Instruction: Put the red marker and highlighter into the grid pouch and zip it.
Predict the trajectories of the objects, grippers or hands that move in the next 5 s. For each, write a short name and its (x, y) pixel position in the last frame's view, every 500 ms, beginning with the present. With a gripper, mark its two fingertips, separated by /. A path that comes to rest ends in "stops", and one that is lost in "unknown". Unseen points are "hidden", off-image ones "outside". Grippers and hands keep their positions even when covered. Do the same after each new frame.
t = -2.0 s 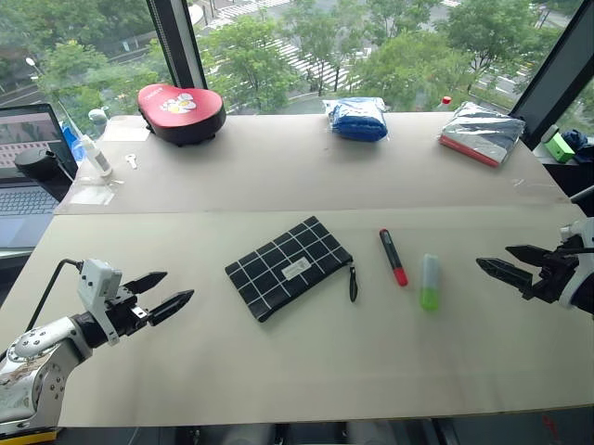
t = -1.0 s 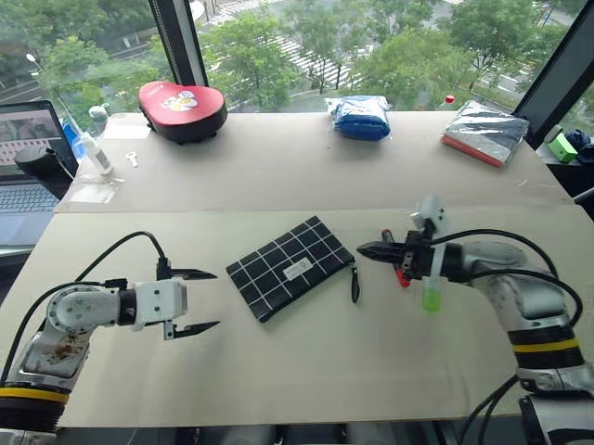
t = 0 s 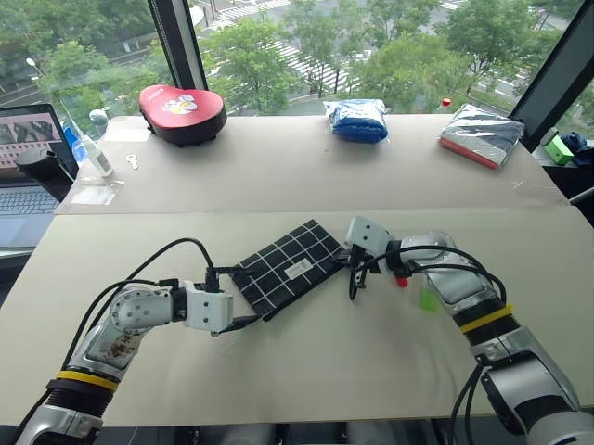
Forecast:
black grid pouch: (291, 269) (294, 270) (296, 260) (292, 254) (304, 233) (299, 232) (302, 232) (307, 234) (313, 235) (315, 235) (318, 235)
left gripper: (256, 271)/(261, 316) (279, 273)/(284, 315) (282, 287)/(283, 292) (281, 283)/(282, 287) (287, 249)/(291, 254) (283, 249)/(287, 253) (286, 250)/(290, 254) (291, 250)/(295, 255) (297, 249)/(301, 254) stops
right gripper: (334, 257)/(331, 260) (337, 259)/(334, 261) (343, 261)/(341, 263) (369, 235)/(358, 243) (381, 231)/(367, 242) (368, 223)/(351, 233) (356, 230)/(342, 238) (339, 241)/(330, 246) (320, 256)/(316, 260) (355, 252)/(348, 259) (389, 249)/(379, 257)

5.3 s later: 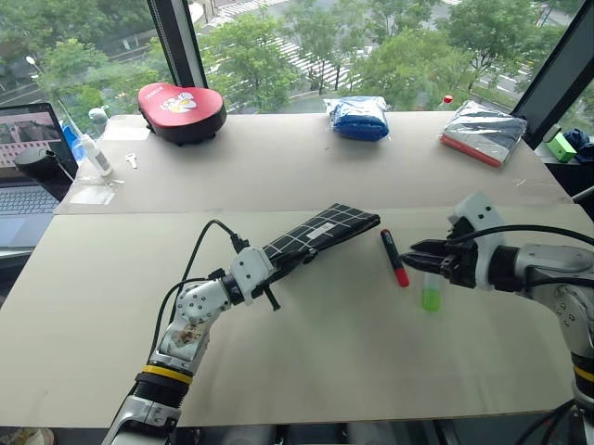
black grid pouch: (319, 235) (322, 235) (324, 235) (324, 235) (324, 235) (324, 235) (326, 235) (327, 235) (328, 237) stops
green highlighter: (430, 283) (432, 283) (433, 284) (436, 285) (436, 284) (438, 254) (411, 230) (394, 235) (367, 240) hidden hidden
right gripper: (410, 247)/(398, 257) (443, 262)/(428, 268) (446, 274)/(426, 282) (448, 276)/(418, 286) (446, 282)/(423, 289) (446, 255)/(430, 260) (419, 231)/(409, 241) (403, 235)/(396, 246) (366, 236)/(363, 247) (340, 236)/(340, 247) (365, 217)/(359, 237)

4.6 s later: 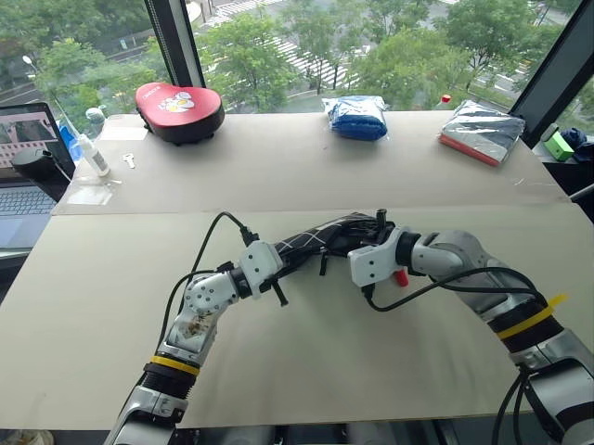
red and black marker: (395, 259) (395, 259) (395, 259) (395, 259) (397, 257) (426, 208) (419, 212) (380, 237) hidden hidden hidden
right gripper: (336, 236)/(336, 248) (372, 212)/(365, 234) (407, 225)/(390, 242) (410, 245)/(390, 257) (404, 252)/(391, 260) (431, 209)/(424, 216) (425, 212)/(422, 220) (384, 233)/(382, 241) (351, 231)/(351, 242) (368, 202)/(360, 224) (386, 244)/(374, 268)

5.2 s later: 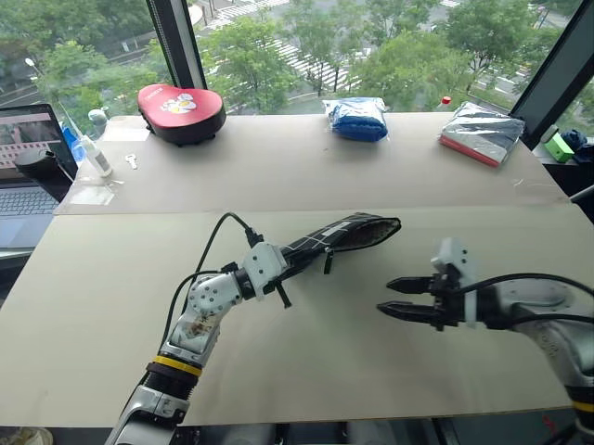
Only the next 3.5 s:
black grid pouch: (338, 241) (338, 240) (338, 238) (342, 241) (345, 242) (348, 243) (359, 253) (365, 265)
left gripper: (316, 249)/(320, 254) (317, 248)/(321, 253) (317, 247)/(321, 251) (319, 249)/(322, 253) (319, 250)/(322, 255) (321, 251)/(323, 256) (327, 258)/(329, 271) (328, 257)/(333, 296)
right gripper: (386, 285)/(376, 306) (349, 267)/(339, 282) (325, 250)/(317, 261) (353, 256)/(350, 260) (386, 257)/(379, 266) (418, 258)/(405, 274) (477, 258)/(462, 276) (475, 246)/(459, 263)

